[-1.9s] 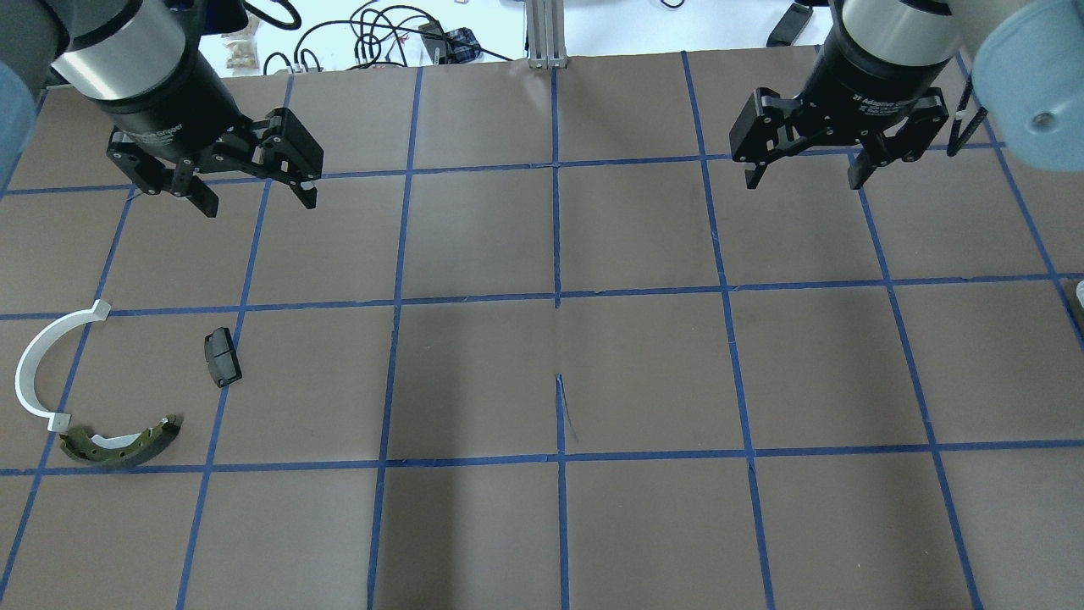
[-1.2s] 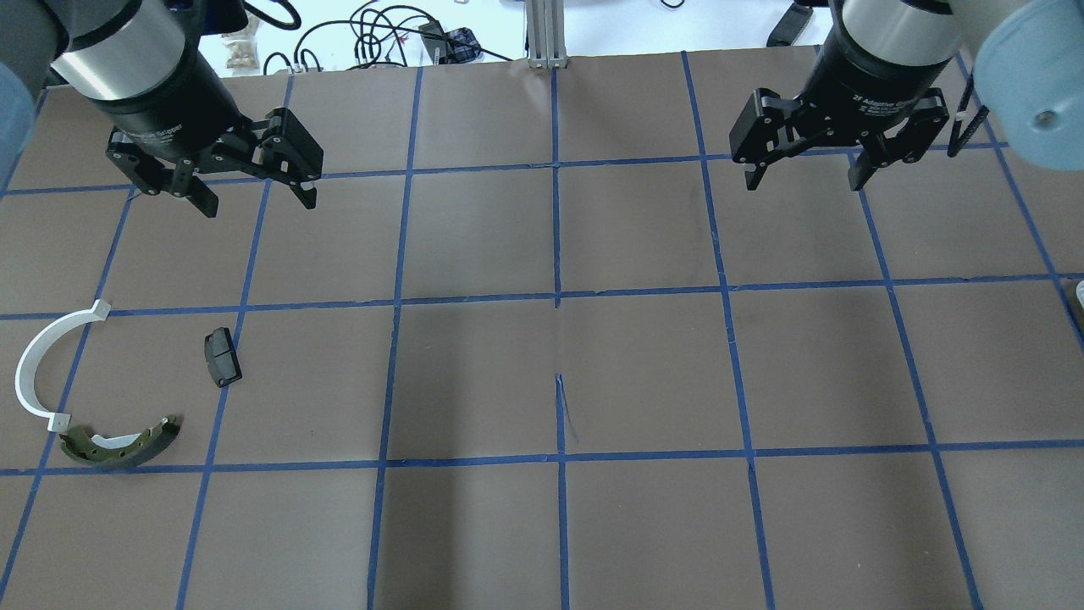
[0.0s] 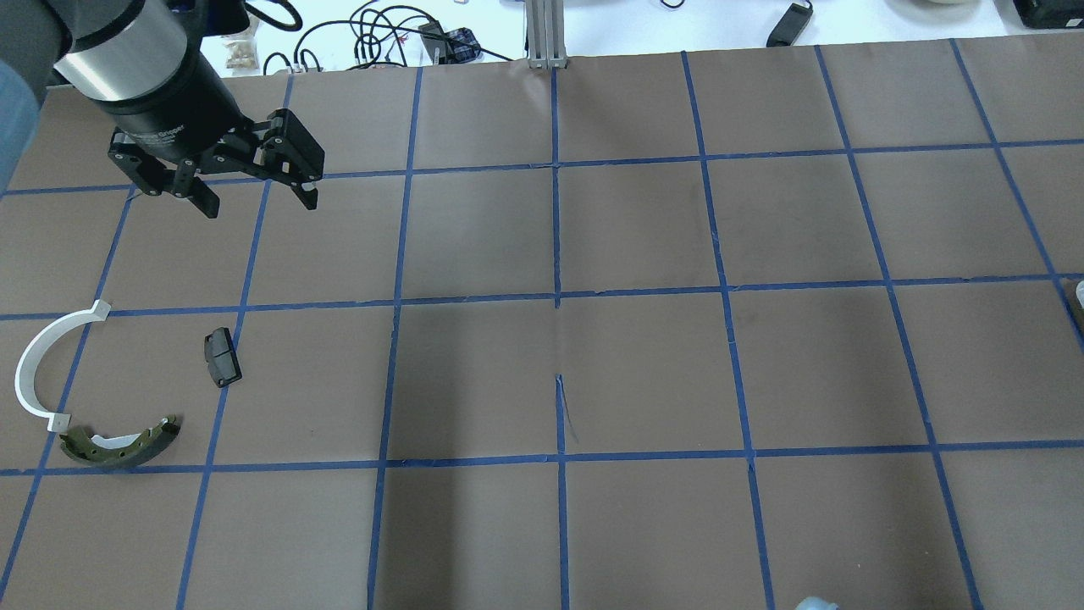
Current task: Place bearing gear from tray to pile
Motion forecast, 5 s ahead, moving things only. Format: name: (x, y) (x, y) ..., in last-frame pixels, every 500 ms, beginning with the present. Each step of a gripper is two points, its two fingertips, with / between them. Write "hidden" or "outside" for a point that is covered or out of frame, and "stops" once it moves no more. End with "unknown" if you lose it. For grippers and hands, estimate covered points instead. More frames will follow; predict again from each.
small black bearing gear: hidden hidden hidden hidden hidden hidden hidden hidden hidden (982, 273) (753, 256)
robot's right gripper: outside outside outside outside outside outside outside outside outside (1046, 286)/(1066, 285) (751, 252)/(769, 254)

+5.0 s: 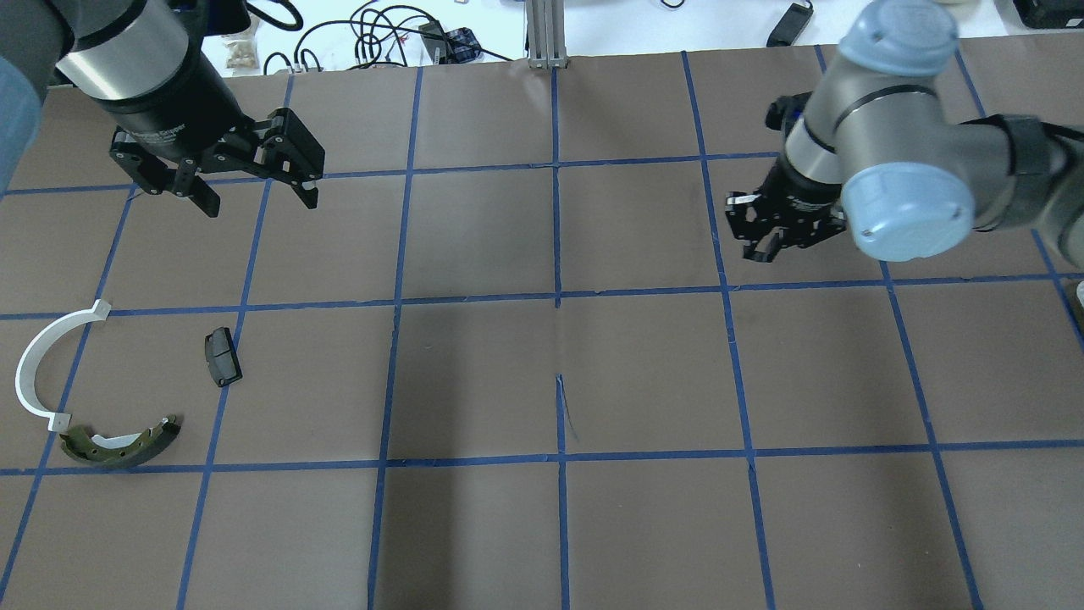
small black bearing gear: (757, 256) (607, 279) (575, 296) (577, 306) (578, 307) (578, 307) (578, 307) (578, 307) (566, 302) (521, 280) (386, 265)
robot's left gripper: (233, 209)/(319, 201) (234, 209)/(320, 201) (233, 210)/(320, 202) (233, 211)/(319, 203) (268, 216)/(351, 205) (427, 238)/(497, 226) (533, 279)/(593, 262) (557, 306)/(607, 292) (574, 308)/(597, 302) (557, 292)/(572, 288) (384, 260)/(401, 261)
robot's right gripper: (757, 251)/(775, 254) (598, 273)/(615, 276) (570, 280)/(587, 284) (566, 262)/(623, 273) (764, 206)/(834, 212) (1028, 242)/outside outside outside outside outside outside

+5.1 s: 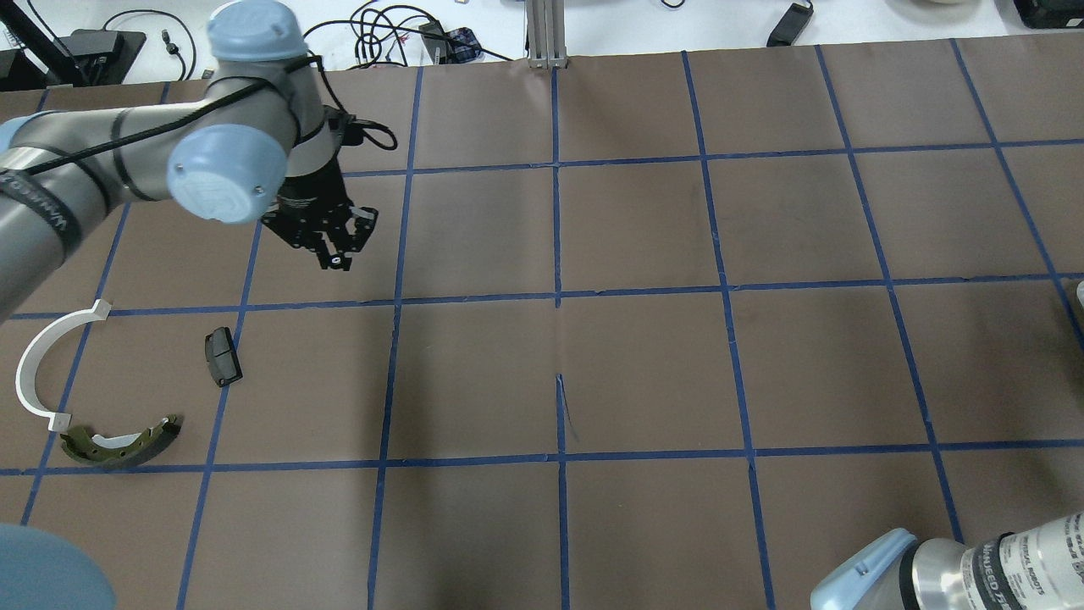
small black bearing gear: (335, 263) (176, 318) (164, 331) (168, 339) stops
small black bearing gear: hidden hidden hidden hidden hidden (924, 266) (725, 243) (646, 256) (580, 273) (559, 278) (559, 278)
robot's left gripper: (334, 265)/(351, 266) (176, 315)/(192, 317) (177, 348)/(191, 349) (150, 307)/(194, 311) (161, 251)/(217, 260) (206, 234)/(263, 239) (279, 234)/(340, 232) (327, 241)/(388, 235) (331, 243)/(392, 236) (333, 248)/(394, 238) (428, 254)/(489, 244)
robot's right gripper: outside outside outside outside outside (937, 266)/(945, 256) (733, 238)/(748, 233) (595, 254)/(611, 255) (550, 256)/(568, 256) (565, 228)/(626, 228) (701, 173)/(786, 169)

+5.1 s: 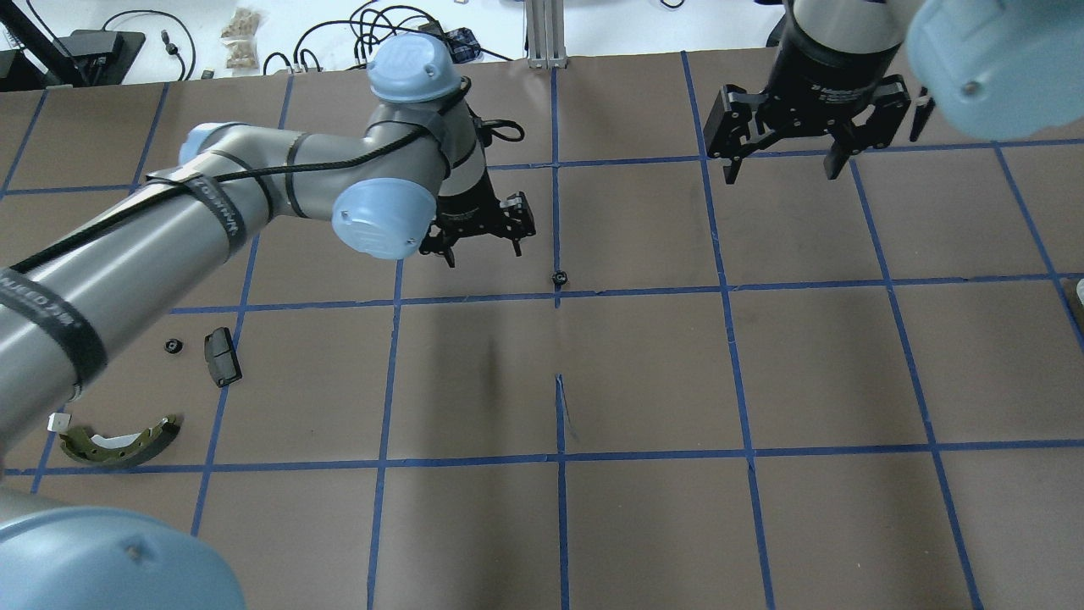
small black bearing gear: (559, 278) (559, 278) (559, 278) (558, 275) (545, 262) (442, 254) (248, 268) (162, 290) (156, 311) (162, 324) (165, 330)
robot's left gripper: (460, 261)/(520, 251) (539, 285)/(594, 276) (545, 281)/(596, 273) (561, 281)/(581, 278) (541, 265)/(556, 262) (405, 244)/(420, 244) (245, 268)/(258, 270) (163, 289)/(174, 293) (162, 310)/(173, 313) (166, 321)/(177, 324) (161, 321)/(180, 326)
robot's right gripper: (731, 175)/(823, 171) (757, 189)/(857, 185) (751, 187)/(851, 185) stops

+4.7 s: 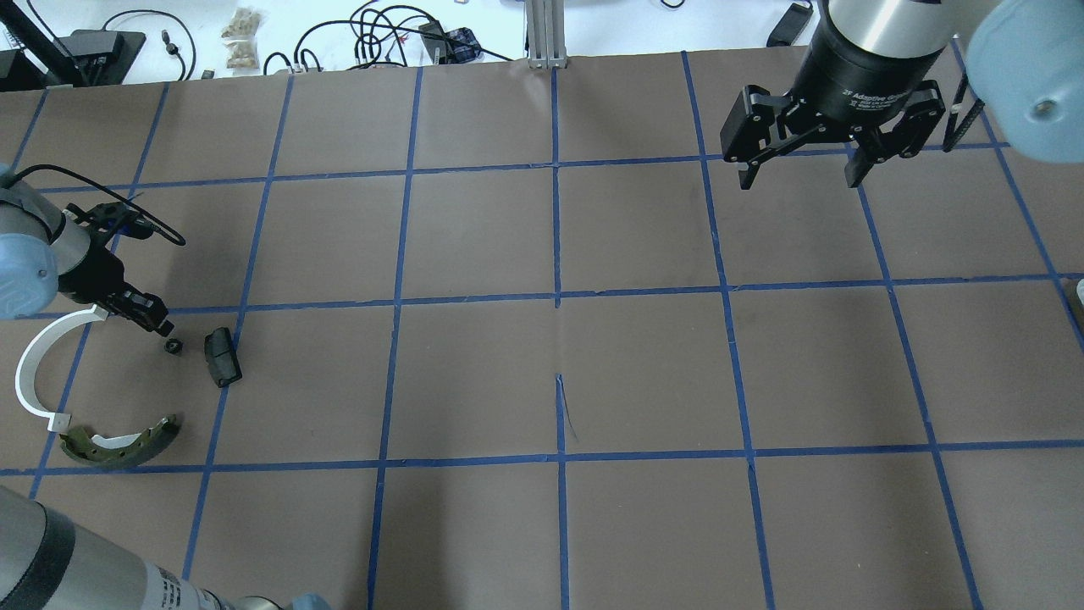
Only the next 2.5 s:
robot's left gripper: (168, 324)/(179, 328) (149, 309)/(181, 318) (178, 270)/(227, 279) (256, 223)/(330, 222) (260, 217)/(343, 214) (260, 221)/(343, 218)
robot's right gripper: (749, 180)/(847, 179) (748, 176)/(847, 175) (742, 130)/(838, 128) (737, 158)/(832, 155) (736, 162)/(830, 153) (732, 141)/(825, 131)

